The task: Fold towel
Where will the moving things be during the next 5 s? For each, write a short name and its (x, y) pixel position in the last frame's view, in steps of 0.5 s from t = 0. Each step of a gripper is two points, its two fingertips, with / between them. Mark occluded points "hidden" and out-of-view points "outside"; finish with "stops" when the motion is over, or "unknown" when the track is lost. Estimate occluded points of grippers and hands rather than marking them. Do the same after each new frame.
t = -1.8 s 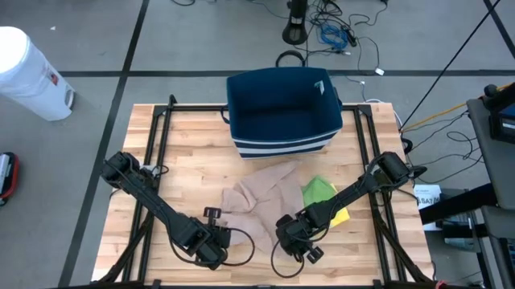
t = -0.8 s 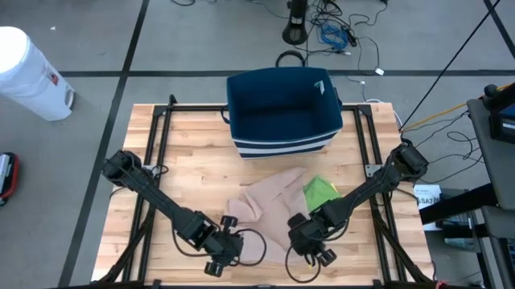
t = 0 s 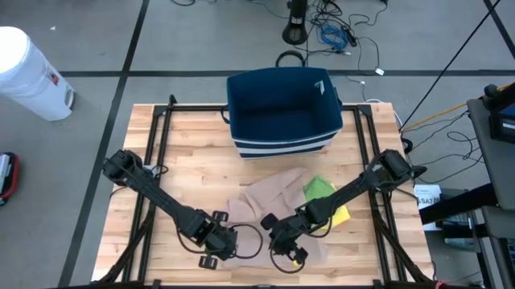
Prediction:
robot's left gripper: (224, 240)/(223, 248) (230, 247)/(228, 255) (240, 250)/(237, 258) (248, 253)/(245, 261) (251, 253)/(246, 267) (252, 253)/(247, 265) (240, 253)/(240, 254) (223, 248)/(223, 249) (220, 256)/(220, 256) (210, 251)/(210, 251) (213, 258)/(212, 262)
robot's right gripper: (273, 254)/(269, 249) (282, 247)/(279, 242) (292, 242)/(289, 237) (293, 244)/(290, 239) (292, 243)/(289, 238) (291, 243)/(288, 238) (291, 242)/(288, 238) (284, 236)/(280, 229) (267, 228)/(263, 221) (258, 217)/(255, 210) (261, 225)/(257, 219)

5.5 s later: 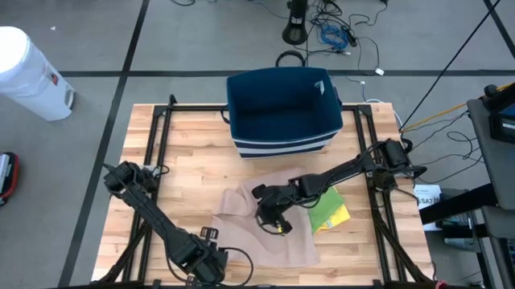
pink towel: (265, 221) (265, 221) (265, 221) (263, 220) (255, 214) (250, 210) (248, 210) (248, 210) (248, 211) (249, 213) (252, 219)
robot's left gripper: (211, 255)/(208, 267) (222, 233)/(219, 243) (234, 231)/(231, 241) (237, 232)/(235, 242) (228, 217)/(226, 226) (224, 220)/(221, 229) (216, 227)/(213, 237) (203, 233)/(200, 242) (194, 228)/(192, 238) (191, 232)/(189, 242) (201, 242)/(198, 252)
robot's right gripper: (259, 223)/(255, 217) (242, 203)/(238, 196) (244, 201)/(239, 195) (238, 199)/(234, 194) (235, 179)/(233, 173) (238, 192)/(235, 186) (279, 238)/(274, 232) (285, 254)/(280, 248) (292, 263)/(285, 252) (296, 258)/(291, 252) (301, 260)/(300, 259)

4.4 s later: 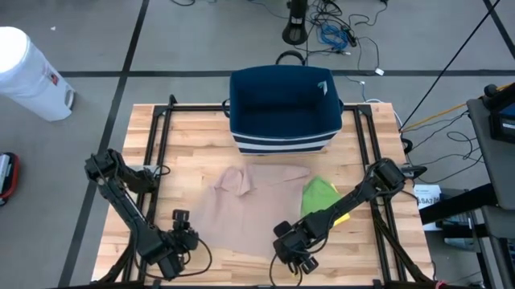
pink towel: (248, 212) (251, 218) (253, 220) (254, 220) (255, 221) (261, 222) (272, 223) (277, 199) (275, 152) (277, 159) (273, 189)
robot's left gripper: (191, 228)/(190, 238) (197, 239)/(194, 249) (199, 246)/(195, 256) (202, 248)/(198, 258) (203, 248)/(203, 248) (218, 240)/(218, 240) (229, 203)/(229, 203) (225, 169)/(225, 169) (216, 100)/(216, 100) (222, 145)/(222, 145) (217, 186)/(217, 186)
robot's right gripper: (294, 259)/(289, 252) (300, 260)/(300, 259) (303, 260)/(303, 260) (303, 260)/(303, 260) (303, 260)/(303, 260) (300, 253)/(300, 253) (322, 228)/(322, 228) (331, 192)/(331, 192) (320, 123)/(320, 123) (326, 168)/(326, 168) (325, 218)/(325, 218)

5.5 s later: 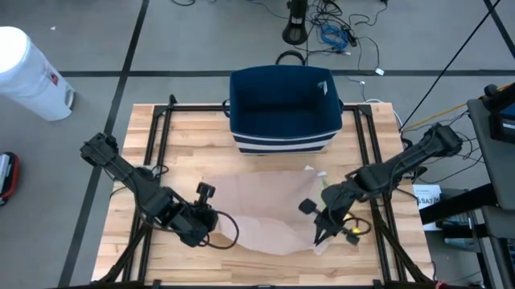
pink towel: (266, 211) (266, 212) (266, 206) (268, 202) stops
robot's left gripper: (215, 213)/(215, 213) (218, 225)/(218, 225) (223, 210)/(223, 210) (226, 190)/(226, 190) (223, 183)/(223, 183) (216, 189)/(216, 189) (220, 192)/(220, 192) (219, 181)/(220, 190) (220, 212)/(218, 222) (215, 224)/(213, 234) (212, 221)/(211, 230)
robot's right gripper: (315, 245)/(315, 245) (311, 249)/(311, 249) (308, 222)/(308, 222) (303, 188)/(303, 188) (303, 173)/(303, 173) (298, 168)/(298, 168) (298, 167)/(298, 167) (302, 166)/(301, 160) (302, 190)/(300, 185) (308, 210)/(305, 205) (308, 213)/(306, 208)

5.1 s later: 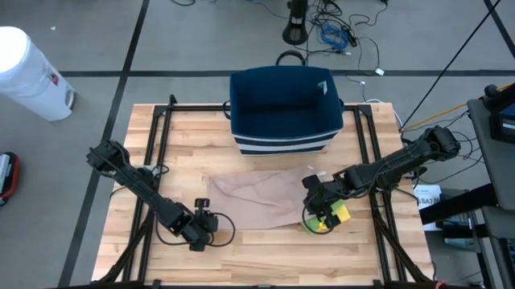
pink towel: (266, 200) (266, 200) (266, 200) (266, 200) (266, 200) (266, 200) (266, 201) (270, 209) (276, 207) (268, 178) (266, 202)
robot's left gripper: (213, 221)/(212, 229) (215, 220)/(214, 224) (214, 222)/(214, 222) (214, 222)/(213, 222) (213, 222)/(213, 222) (213, 222)/(213, 222) (216, 220)/(216, 220) (218, 203)/(218, 203) (214, 185)/(214, 185) (215, 156)/(215, 156) (210, 203)/(210, 203)
robot's right gripper: (309, 213)/(306, 208) (314, 211)/(312, 206) (322, 214)/(320, 209) (322, 212)/(320, 206) (321, 215)/(319, 210) (321, 213)/(320, 210) (320, 212)/(320, 212) (319, 212)/(319, 212) (334, 187)/(334, 187) (334, 173)/(334, 173) (322, 222)/(322, 222)

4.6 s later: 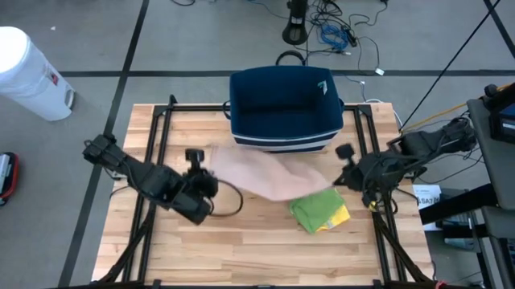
pink towel: (266, 173) (266, 210) (265, 213) (263, 215) stops
robot's left gripper: (214, 169)/(214, 169) (209, 208)/(209, 208) (216, 226)/(216, 226) (203, 230)/(203, 230) (201, 230)/(201, 231) (201, 230)/(201, 230) stops
robot's right gripper: (333, 183)/(333, 183) (322, 227)/(322, 227) (317, 239)/(317, 239) (323, 243)/(320, 238) (309, 202)/(309, 196) (308, 190)/(309, 184) (306, 192)/(306, 186) (305, 188)/(305, 188) (306, 192)/(306, 187) (304, 196)/(304, 187) (306, 195)/(306, 192)

